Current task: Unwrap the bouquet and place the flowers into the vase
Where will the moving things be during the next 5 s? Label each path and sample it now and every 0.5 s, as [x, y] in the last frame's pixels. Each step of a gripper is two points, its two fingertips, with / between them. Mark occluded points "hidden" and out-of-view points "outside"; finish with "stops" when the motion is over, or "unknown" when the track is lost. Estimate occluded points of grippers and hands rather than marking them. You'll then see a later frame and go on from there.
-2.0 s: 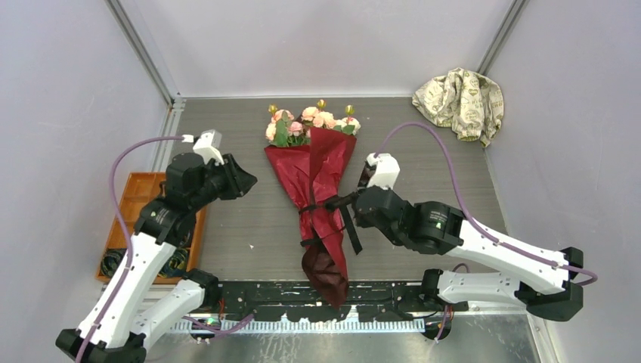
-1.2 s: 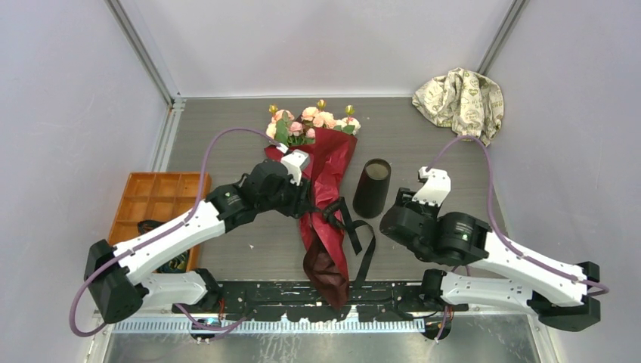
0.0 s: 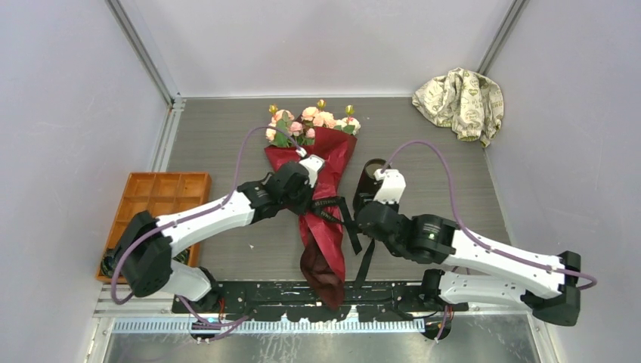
dark red wrapping paper: [316, 202] [316, 202] [316, 202] [316, 202] [316, 202] [317, 201] [300, 195] [283, 206] stops
black ribbon: [346, 223] [341, 226] [343, 225] [344, 226] [345, 226] [345, 225] [328, 219] [316, 224] stops
peach rose stem: [317, 155] [317, 155] [317, 155] [317, 155] [317, 155] [317, 155] [309, 154] [304, 156] stops
cream rose stem: [334, 159] [334, 159] [334, 159] [334, 159] [334, 159] [334, 159] [325, 162] [320, 167] stops
peach-pink rose stem: [292, 158] [292, 158] [292, 158] [292, 158] [292, 158] [292, 158] [286, 153] [281, 152] stops
pink rose stem: [304, 164] [304, 164] [304, 164] [304, 164] [304, 164] [304, 164] [295, 160] [289, 160] stops
pink rose stem: [317, 167] [317, 167] [317, 167] [317, 167] [317, 167] [317, 167] [308, 164] [302, 166] stops
left gripper: [329, 203]/[324, 217] [299, 208]/[295, 213] [267, 185]/[261, 206] [287, 194]/[281, 213] [309, 203]/[302, 220] [318, 192]/[312, 204] [295, 182]/[291, 191] [278, 194]/[271, 200] [281, 203]/[272, 208] [289, 208]/[278, 212] [298, 214]/[284, 216]
right gripper: [359, 215]/[358, 225] [304, 204]/[306, 212] [297, 201]/[299, 212] [304, 196]/[307, 207] [313, 191]/[315, 202] [318, 190]/[321, 201] [319, 190]/[323, 202] [313, 192]/[315, 205] [318, 196]/[317, 211] [329, 202]/[325, 219] [340, 207]/[333, 227]

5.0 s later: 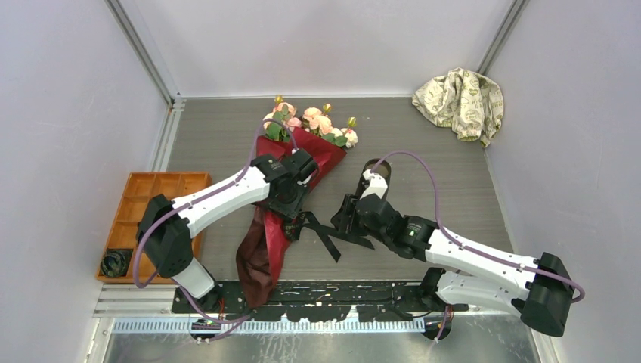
dark red wrapping paper: [284, 208] [284, 210] [283, 213] [282, 212] [282, 210] [284, 203] [287, 192] [294, 174] [308, 151] stops
black ribbon: [316, 229] [317, 230] [317, 232] [317, 230] [312, 228] [302, 220] [297, 208] [287, 184] [264, 151] [235, 155] [203, 171]
peach rose stem: [303, 156] [303, 156] [303, 156] [303, 156] [303, 156] [303, 155] [303, 152] [307, 143] [314, 130] stops
cream rose stem: [319, 168] [319, 168] [319, 168] [319, 168] [319, 168] [320, 167] [320, 163] [325, 153] [334, 137] stops
peach-pink rose stem: [280, 152] [280, 152] [280, 152] [280, 152] [280, 152] [281, 151] [281, 148] [284, 141] [290, 128] stops
pink rose stem: [288, 160] [288, 160] [288, 160] [288, 160] [288, 160] [288, 159] [288, 156] [292, 148] [298, 135] stops
pink rose stem: [301, 166] [301, 166] [301, 166] [301, 166] [301, 166] [301, 165] [301, 161] [305, 152] [312, 138] stops
left gripper: [298, 215]/[284, 217] [289, 231]/[272, 229] [285, 241]/[270, 238] [285, 231]/[272, 228] [285, 218]/[275, 217] [282, 197]/[278, 199] [276, 175]/[273, 179] [253, 154]/[252, 160] [202, 143]/[202, 149] [161, 157]/[161, 163] [108, 165]/[109, 172]
right gripper: [340, 208]/[334, 228] [340, 209]/[334, 229] [340, 209]/[334, 229] [340, 209]/[334, 229] [334, 209]/[328, 230] [317, 202]/[313, 223] [300, 185]/[299, 202] [296, 165]/[299, 179] [314, 145]/[318, 157] [314, 143]/[319, 157] [321, 144]/[326, 158]

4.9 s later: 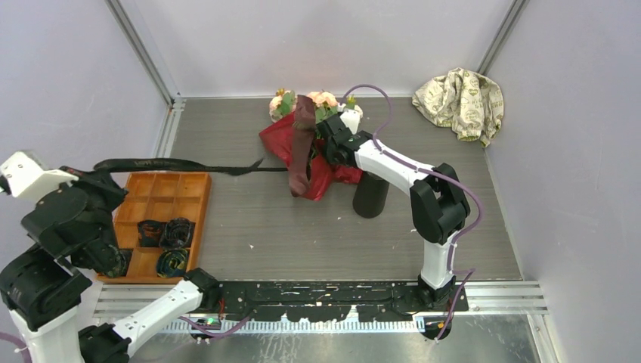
dark red wrapping paper: [309, 150] [309, 181] [312, 195] [314, 198] [315, 200] [316, 202] [312, 212] [308, 213] [304, 212] stops
black ribbon: [198, 166] [232, 204] [239, 223] [235, 228] [225, 228] [215, 229] [208, 230] stops
peach rose stem: [317, 130] [318, 141] [319, 145] stops
cream rose stem: [335, 135] [334, 147] stops
peach-pink rose stem: [292, 129] [292, 142] [293, 147] stops
pink rose stem: [301, 136] [302, 148] [303, 152] stops
pink rose stem: [316, 138] [317, 149] [319, 153] stops
left gripper: [100, 165]/[101, 171] [163, 165]/[166, 177] [197, 151]/[206, 174] [193, 138]/[212, 169] [191, 140]/[210, 171] [190, 142]/[209, 174] [174, 148]/[194, 178] [182, 145]/[203, 177] [202, 140]/[221, 173] [248, 173]/[245, 190] [280, 200]/[262, 205]
right gripper: [320, 143]/[325, 157] [327, 149]/[332, 162] [320, 150]/[330, 159] [287, 144]/[304, 147] [277, 162]/[291, 167] [267, 180]/[280, 187] [243, 201]/[252, 212] [257, 188]/[268, 196] [277, 174]/[292, 180] [294, 167]/[310, 171] [304, 164]/[322, 167]

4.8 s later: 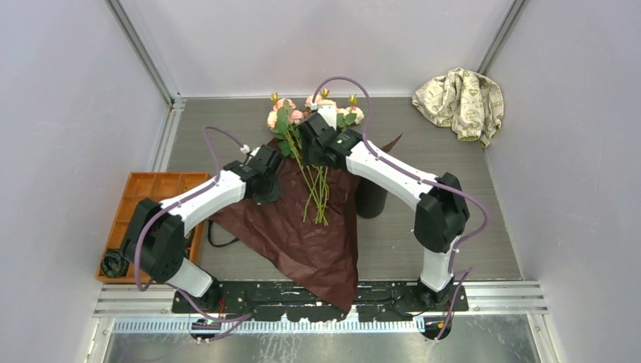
peach rose stem: [319, 146] [319, 146] [309, 145] [304, 145] [303, 145] [304, 146] [306, 146] [304, 125] [324, 80] [380, 69] [392, 75]
cream rose stem: [334, 151] [334, 151] [322, 149] [318, 150] stops
peach-pink rose stem: [293, 148] [293, 148] [284, 144] [279, 145] [277, 147] [277, 147] [277, 148] [274, 150] [268, 153] stops
pink rose stem: [303, 153] [303, 153] [294, 150] [289, 150] stops
pink rose stem: [319, 154] [319, 154] [309, 152] stops
left gripper: [277, 198]/[259, 203] [279, 197]/[261, 203] [256, 191]/[244, 199] [250, 184]/[236, 194] [249, 179]/[232, 190] [245, 180]/[228, 191] [242, 181]/[225, 192] [239, 181]/[222, 193] [240, 181]/[223, 193] [244, 182]/[227, 193] [252, 180]/[235, 191]
right gripper: [304, 162]/[320, 165] [303, 174]/[322, 176] [288, 173]/[308, 176] [286, 157]/[306, 160] [291, 142]/[309, 145] [298, 146]/[313, 148] [305, 149]/[318, 151] [307, 143]/[317, 145] [325, 124]/[333, 125] [372, 112]/[380, 113] [380, 116]/[388, 118]

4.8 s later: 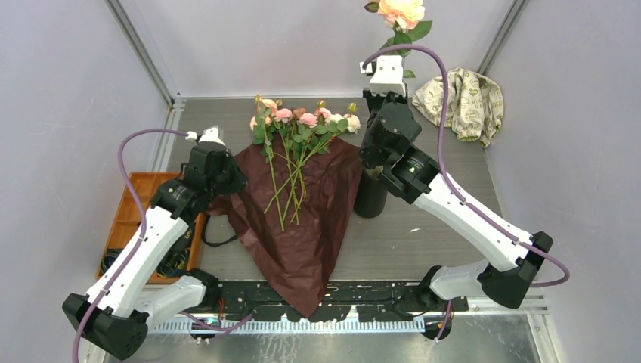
peach rose stem: [392, 65] [394, 94] [399, 127] [416, 135] [433, 145] stops
cream rose stem: [317, 151] [317, 151] [317, 151] [317, 151] [317, 151] [317, 151] [317, 147] [314, 119] [311, 92] [338, 80] [371, 74]
left gripper: [246, 183]/[229, 194] [264, 176]/[245, 185] [286, 167]/[266, 173] [301, 156]/[284, 159] [313, 156]/[296, 154] [317, 152]/[301, 152] [320, 153]/[310, 153] [314, 131]/[306, 134] [308, 110]/[303, 115] [343, 98]/[338, 104] [379, 92]/[373, 98]
right gripper: [379, 106]/[387, 108] [384, 135]/[391, 138] [387, 158]/[392, 167] [394, 166]/[396, 189] [406, 171]/[407, 200] [408, 174]/[410, 205] [407, 175]/[410, 205] [408, 176]/[413, 207] [410, 176]/[415, 208] [422, 177]/[430, 212] [432, 179]/[439, 215]

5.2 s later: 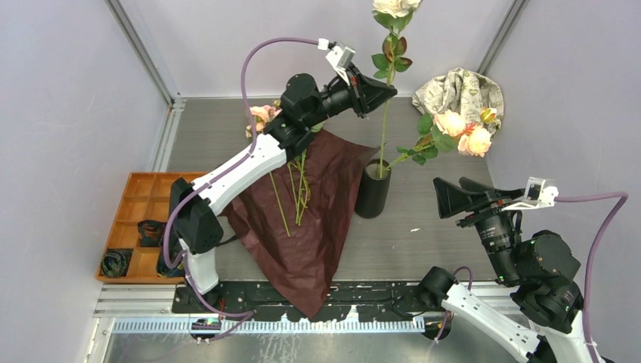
cream rose stem: [389, 73] [396, 95] [402, 114] stops
peach-pink rose stem: [268, 159] [268, 159] [268, 159] [268, 159] [268, 159] [268, 159] [268, 159] [268, 159] [264, 148] [290, 121] [348, 85]
left gripper: [396, 90]/[390, 97] [390, 115]/[379, 127] [383, 137]/[367, 154] [325, 139]/[309, 162] [260, 146]/[247, 177] [218, 155]/[209, 189] [211, 161]/[205, 195] [215, 162]/[209, 197] [215, 162]/[209, 197] [218, 163]/[212, 197] [227, 163]/[220, 197]
right gripper: [435, 180]/[442, 217] [422, 180]/[431, 216] [411, 179]/[421, 214] [375, 151]/[388, 182] [295, 150]/[312, 164] [248, 161]/[267, 162] [263, 170]/[280, 170] [266, 175]/[278, 175] [266, 168]/[274, 168] [291, 154]/[298, 154] [342, 137]/[350, 137]

